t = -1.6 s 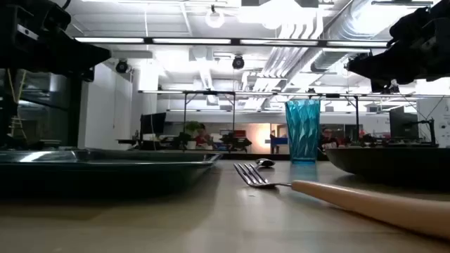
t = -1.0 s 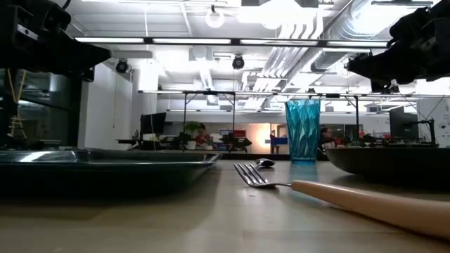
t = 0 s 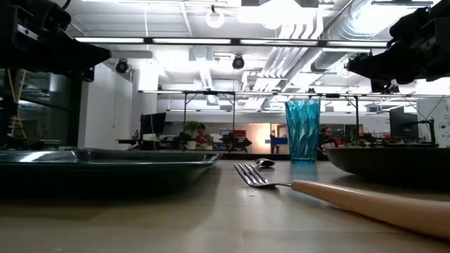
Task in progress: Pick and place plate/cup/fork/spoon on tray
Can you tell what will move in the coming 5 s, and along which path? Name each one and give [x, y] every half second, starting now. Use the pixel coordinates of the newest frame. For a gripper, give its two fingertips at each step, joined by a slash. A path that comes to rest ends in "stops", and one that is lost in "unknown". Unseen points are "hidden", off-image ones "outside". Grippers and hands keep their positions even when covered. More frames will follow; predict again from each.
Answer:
metal spoon with dark handle: [246, 163] [246, 163] [246, 163] [246, 163] [246, 163] [246, 163] [246, 163] [246, 163] [243, 125] [203, 127] [154, 140]
left gripper: [110, 55]/[109, 52] [111, 43]/[109, 40] [111, 32]/[109, 28] [121, 28]/[120, 23] [183, 57]/[186, 49] [236, 100]/[246, 93] [253, 157]/[271, 156] [259, 166]/[269, 167] [256, 120]/[260, 119] [214, 124]/[218, 122] [163, 140]/[166, 138]

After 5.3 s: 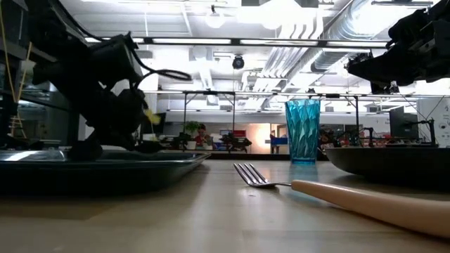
left gripper: [131, 150]/[136, 147] [132, 150]/[136, 148] [129, 157]/[134, 155] [127, 160]/[133, 157] [130, 159]/[137, 154] [142, 146]/[148, 140] [188, 111]/[194, 106] [246, 81]/[256, 74] [260, 125]/[275, 117] [274, 168]/[295, 159] [274, 193]/[297, 184]

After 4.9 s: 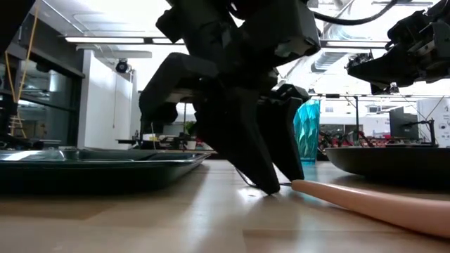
fork with wooden handle: [353, 198] [351, 198] [343, 179] [215, 151] [106, 129] [92, 140] [92, 157] [97, 157] [101, 157] stops
left gripper: [273, 193]/[298, 183] [279, 194]/[292, 188] [284, 174]/[293, 171] [186, 141]/[192, 139] [105, 115]/[109, 115] [104, 135]/[109, 133] [113, 157]/[116, 155] [115, 158]/[121, 155] [120, 151]/[131, 150] [131, 126]/[144, 126] [141, 104]/[146, 101]

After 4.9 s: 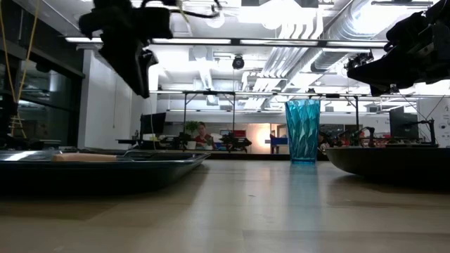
fork with wooden handle: [101, 157] [101, 157] [101, 157] [94, 157] [77, 157] [83, 117] [124, 80] [129, 65] [141, 59] [161, 75] [168, 75]
left gripper: [144, 98]/[149, 96] [128, 124]/[136, 122] [112, 150]/[122, 148] [105, 160]/[112, 157] [96, 162]/[101, 160] [101, 122]/[104, 119] [135, 84]/[139, 77] [142, 64]/[148, 58] [151, 58]/[156, 51] [171, 78]/[176, 69] [178, 78]/[183, 69]
right gripper: [346, 72]/[347, 76] [346, 72]/[347, 76] [346, 72]/[347, 76] [346, 72]/[347, 76] [346, 72]/[347, 76] [346, 72]/[347, 76] [346, 67]/[347, 70] [345, 54]/[347, 57] [341, 11]/[342, 13] [252, 61]/[254, 68] [211, 55]/[217, 71]

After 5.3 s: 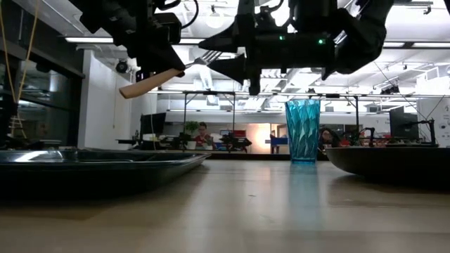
metal spoon with dark handle: [121, 155] [121, 155] [121, 155] [121, 155] [131, 156] [138, 156] [138, 156] [139, 156] [141, 156] hidden hidden
fork with wooden handle: [170, 74] [171, 77] [178, 87] [127, 91] [114, 117] [123, 144] [123, 148] [122, 149] [117, 150] [114, 153] [117, 156]
dark green tray: [86, 174] [86, 174] [86, 174] [86, 174] [95, 174] [101, 174] [101, 174] [101, 174] [102, 175] [103, 175] [107, 175]
left gripper: [181, 77]/[186, 67] [181, 77]/[186, 67] [179, 66]/[184, 56] outside outside outside outside outside outside outside outside
right gripper: [198, 45]/[207, 65] [202, 56]/[203, 59] [203, 65]/[204, 69] [168, 82]/[169, 85] [156, 111]/[158, 114] [158, 134]/[160, 136] [157, 137]/[161, 141] [151, 136]/[162, 144] [143, 138]/[157, 148] [141, 149]/[156, 162] [150, 155]/[160, 163]

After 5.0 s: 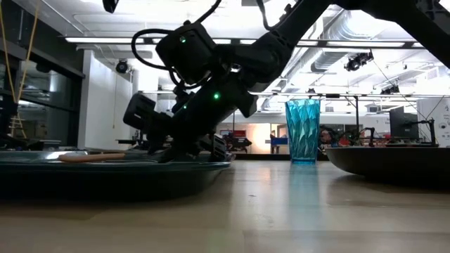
fork with wooden handle: [117, 156] [131, 159] [131, 159] [134, 160] [134, 160] [134, 160] [134, 160] [136, 160] [139, 160] stops
dark green tray: [107, 175] [121, 174] [122, 174] [127, 174] [127, 174] [127, 174] [127, 174] [131, 174] stops
left gripper: outside outside outside outside outside outside [95, 135]/[98, 132] [94, 155]/[98, 153] [100, 162]/[104, 160] [111, 159]/[114, 157] [112, 156]/[116, 154]
right gripper: [150, 155]/[160, 163] [162, 162]/[171, 164] [165, 162]/[174, 164] [191, 150]/[203, 150] [220, 133]/[229, 134] [250, 115]/[256, 117] [280, 98]/[282, 101] [279, 102]/[282, 105] stops

